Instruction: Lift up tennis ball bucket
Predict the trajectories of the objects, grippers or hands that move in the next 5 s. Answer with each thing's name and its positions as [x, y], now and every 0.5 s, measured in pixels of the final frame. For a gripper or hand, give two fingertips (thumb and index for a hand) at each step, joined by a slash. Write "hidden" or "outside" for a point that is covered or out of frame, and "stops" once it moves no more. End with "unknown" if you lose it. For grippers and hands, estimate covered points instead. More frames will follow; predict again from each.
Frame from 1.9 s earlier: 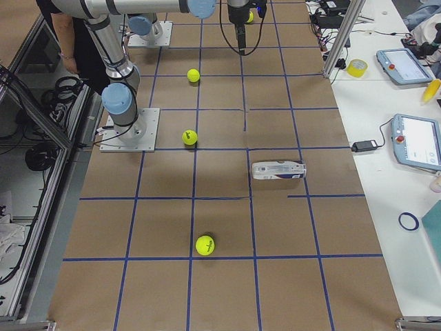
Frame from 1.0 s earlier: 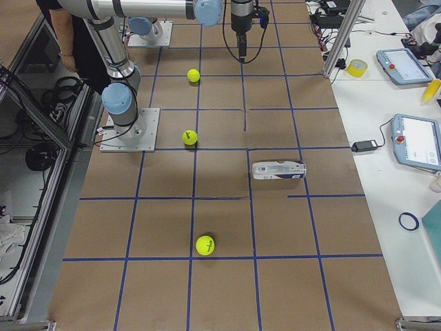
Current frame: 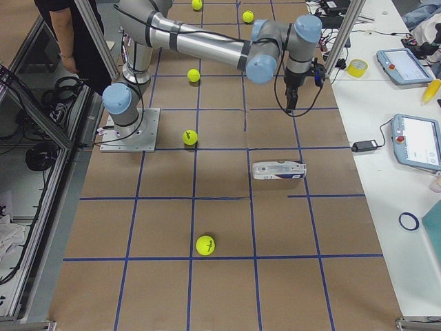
white tennis ball can: [279, 170] [279, 170] [279, 170] [279, 170] [280, 168] [281, 166] [282, 163] [280, 129] [278, 94] [268, 77] [255, 67]
robot's right gripper: [287, 96]/[288, 112] [302, 141]/[305, 159] [301, 157]/[305, 174] [299, 163]/[302, 180] [299, 163]/[303, 180] [298, 164]/[302, 180] [302, 154]/[308, 169] [298, 119]/[309, 130] [280, 81]/[295, 85] [261, 57]/[274, 56] [245, 55]/[258, 53]

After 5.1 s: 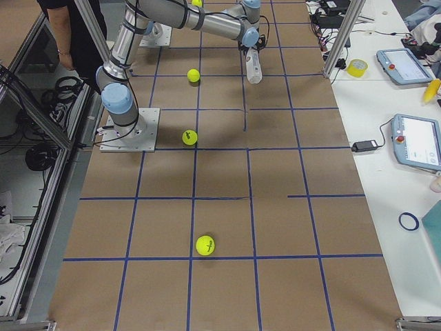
white tennis ball can: [253, 66] [252, 68] [251, 69] [250, 68] [250, 68] [250, 68] [250, 68] [250, 68] [253, 64] [257, 59] [260, 53]
person's hand: [71, 66]/[72, 70] [76, 65]/[78, 70] [75, 60]/[76, 64] [69, 53]/[70, 57] [63, 50]/[65, 55] [65, 57]/[66, 62] [67, 68]/[68, 73] [70, 86]/[71, 90] [68, 88]/[69, 92] [66, 86]/[65, 92] [65, 86]/[63, 91]
robot's left gripper: outside outside outside outside outside/[237, 2] [254, 16]/[255, 18] [255, 38]/[256, 38] [250, 51]/[252, 49] [247, 57]/[248, 55] [254, 52]/[255, 52] [265, 36]/[265, 36]
robot's right gripper: [244, 55]/[257, 53] [242, 58]/[257, 56] [244, 55]/[259, 53] [252, 54]/[269, 55] [243, 41]/[259, 49] [243, 32]/[252, 45] [242, 31]/[245, 44] [239, 32]/[237, 46] stops

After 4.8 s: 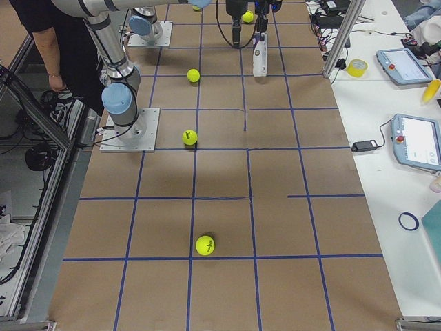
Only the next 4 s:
white tennis ball can: [260, 55] [260, 50] [260, 44] stops
robot's left gripper: [261, 43]/[261, 42] [268, 31]/[268, 31] [264, 30]/[264, 30] [259, 33]/[258, 33] [258, 33]/[257, 36] [257, 19]/[255, 27] outside/[249, 3] outside outside

